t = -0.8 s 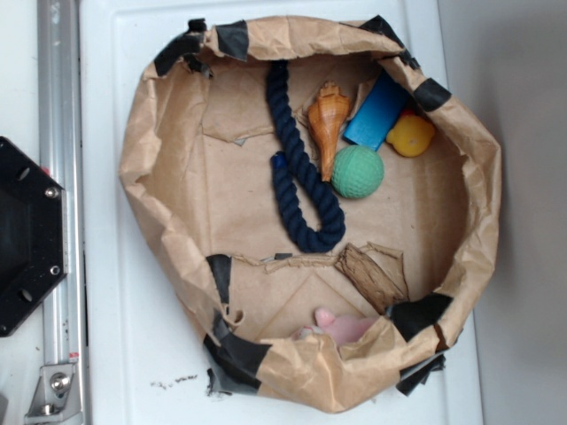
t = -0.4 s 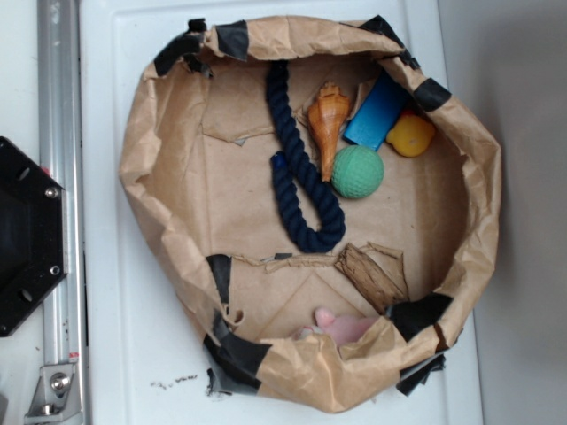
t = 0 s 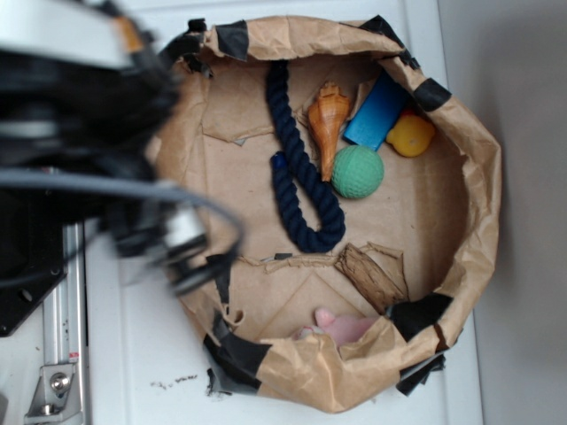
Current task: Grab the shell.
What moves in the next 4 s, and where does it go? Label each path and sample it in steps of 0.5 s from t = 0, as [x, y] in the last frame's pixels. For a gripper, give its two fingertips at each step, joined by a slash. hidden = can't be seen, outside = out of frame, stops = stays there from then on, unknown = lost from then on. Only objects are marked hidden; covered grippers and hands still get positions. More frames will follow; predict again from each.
orange conch shell: [328, 124] [328, 124] [328, 125] [317, 125] [321, 134] [317, 143] [301, 155] [289, 180] [285, 197]
green ball: [357, 172] [357, 172] [358, 172] [359, 170] [361, 177] [356, 182] [347, 187] hidden hidden
yellow rubber duck: [411, 135] [411, 135] [411, 135] [411, 135] [411, 151] [409, 158] stops
blue block: [377, 112] [377, 112] [377, 112] [377, 112] [387, 117] [388, 120] [384, 121] stops
dark blue rope: [302, 168] [302, 168] [302, 168] [302, 168] [302, 168] [298, 170] [292, 170] stops
robot gripper: [111, 195]/[164, 159] [256, 128]/[324, 117] [291, 108]/[354, 103] [290, 100]/[339, 98] [298, 107]/[343, 109] [298, 115]/[340, 121] [285, 124]/[326, 134] [271, 145]/[316, 155] [264, 159]/[313, 168]

